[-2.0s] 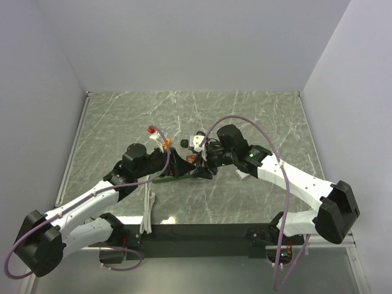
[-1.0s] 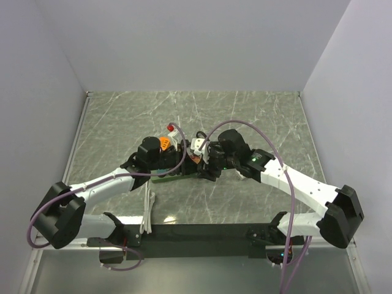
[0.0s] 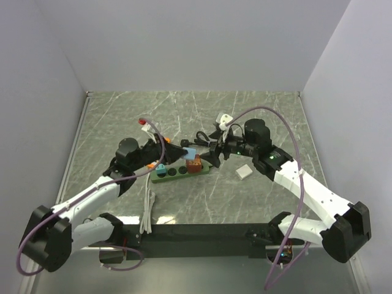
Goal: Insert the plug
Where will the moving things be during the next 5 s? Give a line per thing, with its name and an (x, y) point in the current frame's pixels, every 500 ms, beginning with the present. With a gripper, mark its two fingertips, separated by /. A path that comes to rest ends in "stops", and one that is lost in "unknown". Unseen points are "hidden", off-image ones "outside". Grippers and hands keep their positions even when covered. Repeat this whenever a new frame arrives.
light blue plug: (190, 154) (183, 151) (182, 151) (181, 151) (186, 134) (190, 131) (195, 132) (198, 133) (198, 133) (199, 128) (199, 120)
orange power strip: (159, 153) (159, 153) (159, 153) (159, 153) (159, 153) (159, 153) (160, 153) (161, 151) (168, 141) (174, 134) (175, 133)
robot's left gripper: (184, 149)/(187, 151) (176, 147)/(179, 150) (175, 147)/(178, 151) (176, 147)/(178, 151) (153, 139)/(167, 143) (141, 145)/(160, 140) (150, 140)/(169, 138) (155, 147)/(166, 147) (164, 134)/(174, 135) (170, 129)/(187, 129) (158, 128)/(176, 126)
robot's right gripper: (200, 155)/(209, 136) (188, 152)/(191, 138) (186, 154)/(185, 142) (182, 155)/(181, 151) (186, 138)/(187, 134) (191, 135)/(193, 131) (198, 137)/(201, 133) (198, 137)/(201, 132) (199, 137)/(202, 133) (199, 130)/(203, 127) (199, 123)/(204, 122)

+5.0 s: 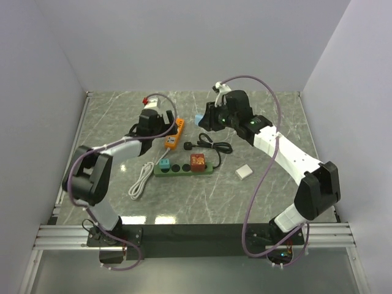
light blue plug: (200, 120) (193, 117) (193, 118) (195, 124) (197, 131) (198, 137) (194, 140) (194, 138) (196, 131) (198, 134) (198, 148)
orange power strip: (175, 134) (176, 133) (178, 135) (182, 137) (186, 140) (190, 143) (191, 145) (192, 144) (193, 144) stops
robot's left gripper: (159, 128)/(177, 126) (156, 142)/(165, 140) (161, 146)/(165, 145) (181, 147)/(184, 147) (171, 147)/(183, 146) (159, 148)/(172, 147) (164, 146)/(176, 146) (171, 143)/(183, 144) (175, 138)/(188, 141) (187, 137)/(196, 150) (195, 145)/(201, 158)
robot's right gripper: (199, 124)/(204, 122) (192, 121)/(198, 120) (193, 121)/(199, 121) (193, 123)/(199, 122) (196, 126)/(201, 126) (197, 138)/(203, 138) (191, 139)/(196, 140) (192, 139)/(198, 140) (196, 117)/(201, 115) (202, 141)/(204, 136) (202, 152)/(201, 147)

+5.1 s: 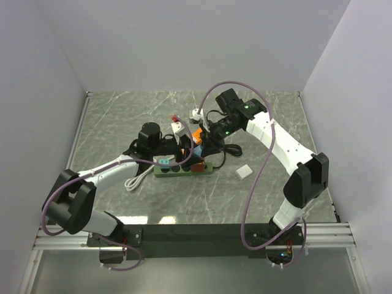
light blue plug: (197, 151) (198, 153) (197, 148) (198, 145) (198, 145) (198, 145) (195, 144) (194, 139) (196, 125) hidden hidden
robot's left gripper: (198, 147)/(203, 160) (203, 157)/(205, 162) (202, 148)/(204, 154) (203, 143)/(205, 149) (204, 145)/(207, 150) (203, 143)/(206, 148) (201, 143)/(204, 148) (200, 143)/(203, 148) (192, 136)/(202, 149) (172, 136)/(184, 147) (167, 135)/(180, 145)
robot's right gripper: (201, 156)/(201, 150) (201, 159)/(202, 149) (202, 137)/(218, 126) (197, 136)/(212, 131) (194, 142)/(201, 140) (192, 141)/(199, 138) (191, 143)/(200, 140) (193, 145)/(199, 144) (194, 134)/(202, 131) (191, 126)/(198, 120) (190, 134)/(196, 127)

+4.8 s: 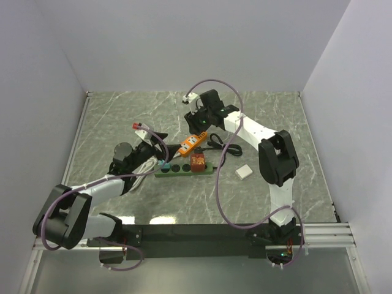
robot's right gripper: (190, 132)/(196, 126) (189, 136)/(195, 130) (188, 138)/(193, 132) (189, 140)/(194, 133) (190, 142)/(196, 136) (189, 144)/(196, 138) (187, 145)/(194, 139) (188, 143)/(196, 138) (195, 135)/(203, 132) (183, 133)/(192, 130) (183, 140)/(192, 137)

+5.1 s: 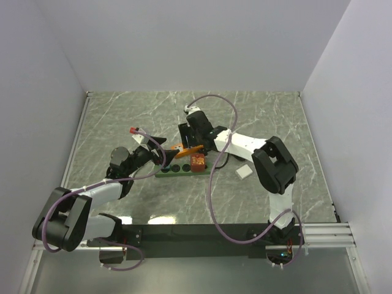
white plug: (244, 172) (244, 172) (244, 172) (244, 172) (243, 172) (241, 172) hidden hidden (195, 127) (192, 130) (190, 130)
robot's left gripper: (167, 139)/(178, 150) (166, 139)/(178, 150) (166, 139)/(178, 150) (166, 139)/(178, 150) (166, 139)/(178, 150) (166, 139)/(178, 150) (173, 142)/(185, 153) (167, 136)/(181, 146) (177, 138)/(190, 147) (183, 134)/(195, 142) (192, 135)/(195, 138)
robot's right gripper: (182, 142)/(195, 138) (196, 128)/(217, 126) (232, 160)/(251, 169) (242, 163)/(256, 174) (239, 163)/(252, 172) (238, 166)/(247, 173) (227, 128)/(237, 133) (198, 123)/(208, 126) (193, 127)/(203, 129) (188, 131)/(198, 133) (187, 131)/(197, 132)

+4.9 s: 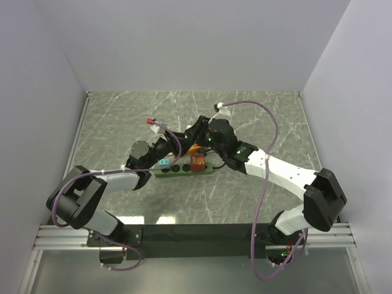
white plug: (190, 130) hidden (194, 142) (191, 148) (190, 150) (190, 151) (188, 150) (189, 132) (176, 141) (178, 144) (178, 145)
robot's left gripper: (190, 134)/(196, 138) (193, 136)/(196, 139) (193, 144)/(196, 148) (191, 150)/(194, 154) (191, 151)/(194, 156) (191, 153)/(193, 157) (189, 150)/(193, 157) (176, 145)/(187, 158) (146, 137)/(162, 142) stops
robot's right gripper: (186, 131)/(196, 133) (186, 132)/(201, 133) (202, 131)/(219, 128) (196, 149)/(208, 146) (192, 151)/(203, 148) (190, 151)/(197, 149) (187, 149)/(194, 148) (189, 131)/(198, 129) (174, 139)/(183, 135) stops

